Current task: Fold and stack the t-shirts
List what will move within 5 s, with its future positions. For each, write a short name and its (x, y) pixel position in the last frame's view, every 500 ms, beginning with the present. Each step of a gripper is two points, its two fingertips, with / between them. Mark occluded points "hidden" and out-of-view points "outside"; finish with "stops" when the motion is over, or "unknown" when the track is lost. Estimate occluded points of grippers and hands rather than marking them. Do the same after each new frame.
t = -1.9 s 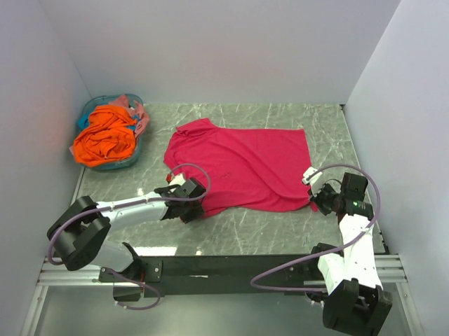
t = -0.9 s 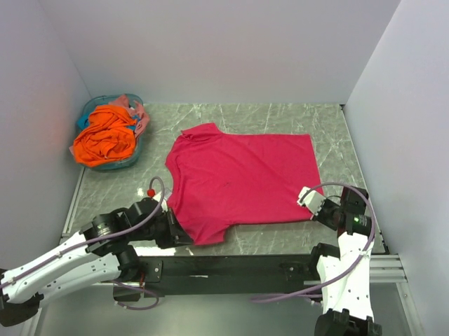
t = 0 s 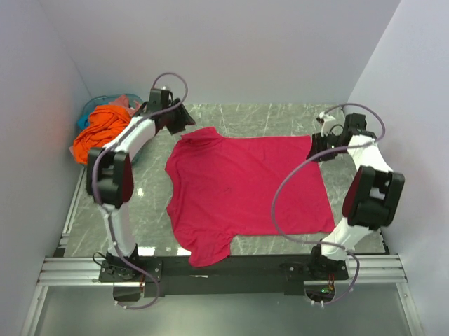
robot's left gripper: (185, 129)/(194, 123) (177, 138)/(184, 134) (187, 135)/(187, 135) (193, 105)/(197, 102) (183, 110)/(190, 106) (187, 130)/(193, 127) (195, 132)/(195, 132) (226, 170)/(237, 173) (216, 150)/(228, 151) (212, 155)/(222, 151) (219, 157)/(230, 153)

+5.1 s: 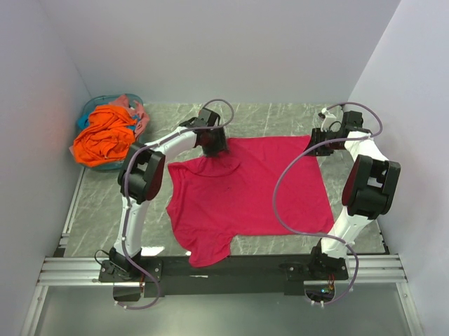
robot's left gripper: (218, 156)/(229, 153) (214, 159)/(225, 156) (214, 157)/(225, 154) (217, 159)/(224, 158) (219, 151)/(219, 151) (204, 128)/(204, 128) (179, 119)/(186, 116) (204, 135)/(215, 133) (202, 146)/(209, 146) (201, 134)/(201, 134) (184, 128)/(184, 128)

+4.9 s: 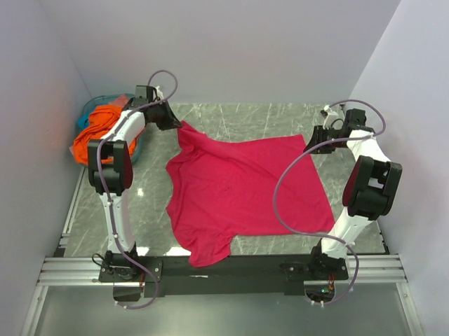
robot's left gripper: (183, 126)/(183, 126) (187, 121)/(187, 121) (188, 119)/(188, 118) (189, 118)/(189, 117) (189, 117)/(190, 117) (191, 124)/(192, 124) (210, 139)/(212, 139) (203, 131)/(205, 131) (207, 146)/(214, 148) (212, 144)/(220, 147) (211, 149)/(216, 151)
robot's right gripper: (304, 151)/(308, 151) (303, 143)/(308, 143) (299, 132)/(306, 132) (297, 139)/(304, 139) (298, 140)/(298, 140) (302, 145)/(302, 145) (308, 149)/(308, 149) stops

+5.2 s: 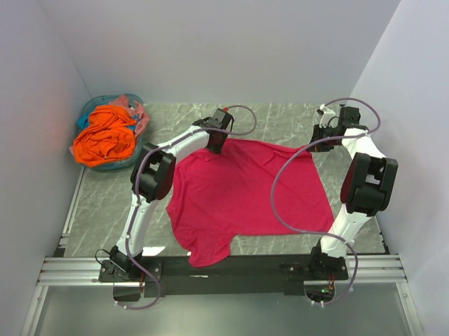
crimson t-shirt: (241, 192) (241, 192) (241, 190) (241, 187) (240, 184) (236, 160) (239, 132) (240, 188) (230, 206) (230, 192) (231, 185)
robot's left gripper: (212, 150)/(216, 152) (211, 150)/(218, 153) (214, 152)/(214, 152) (211, 125)/(211, 125) (186, 102)/(186, 102) (158, 72)/(158, 72) outside (105, 42)/(105, 42) (183, 118)/(183, 118) (183, 113)/(183, 113) (183, 103)/(183, 103)
robot's right gripper: (307, 150)/(307, 150) (307, 150)/(307, 150) (307, 150)/(307, 150) (307, 151)/(307, 151) (316, 140)/(316, 140) (344, 117)/(344, 117) outside (394, 102)/(394, 102) (313, 152)/(313, 152) (311, 134)/(311, 134) (310, 129)/(310, 129)

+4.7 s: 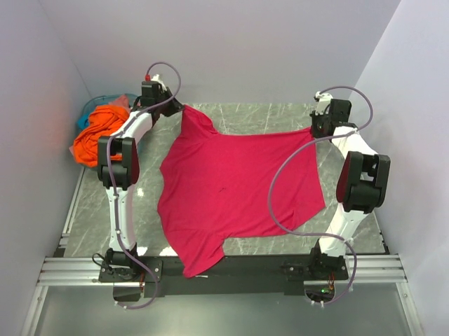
crimson t-shirt: (231, 187) (231, 185) (231, 186) (231, 188) (231, 190) (231, 193) (231, 194) stops
robot's left gripper: (184, 107)/(184, 107) (183, 103)/(183, 103) (184, 106)/(184, 106) (184, 120)/(184, 120) (184, 128)/(184, 128) (183, 135)/(183, 135) (182, 138)/(182, 138) (182, 138)/(182, 138) (183, 146)/(183, 146) (184, 149)/(184, 149) (183, 150)/(183, 150)
robot's right gripper: (311, 132)/(311, 132) (310, 130)/(310, 130) (307, 134)/(307, 134) (307, 138)/(307, 138) (308, 144)/(308, 144) (309, 144)/(309, 144) (310, 138)/(310, 138) (310, 139)/(310, 139) (310, 141)/(310, 141) (311, 144)/(311, 144) (312, 145)/(312, 145)

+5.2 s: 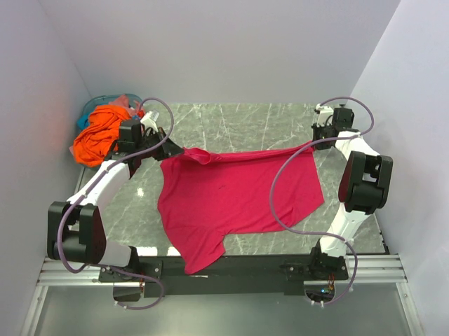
robot's left gripper: (183, 151)/(183, 151) (183, 155)/(183, 155) (183, 162)/(183, 162) (184, 163)/(184, 163) (189, 170)/(189, 170) (190, 187)/(195, 185) (190, 162)/(204, 164) (199, 180)/(210, 184) (212, 184)/(218, 187) (216, 187)/(216, 187) (225, 187)/(225, 187)
robot's right gripper: (312, 146)/(312, 146) (312, 152)/(312, 152) (318, 160)/(328, 158) (310, 161)/(320, 159) (308, 161)/(318, 159) (307, 163)/(316, 161) (300, 161)/(309, 158) stops

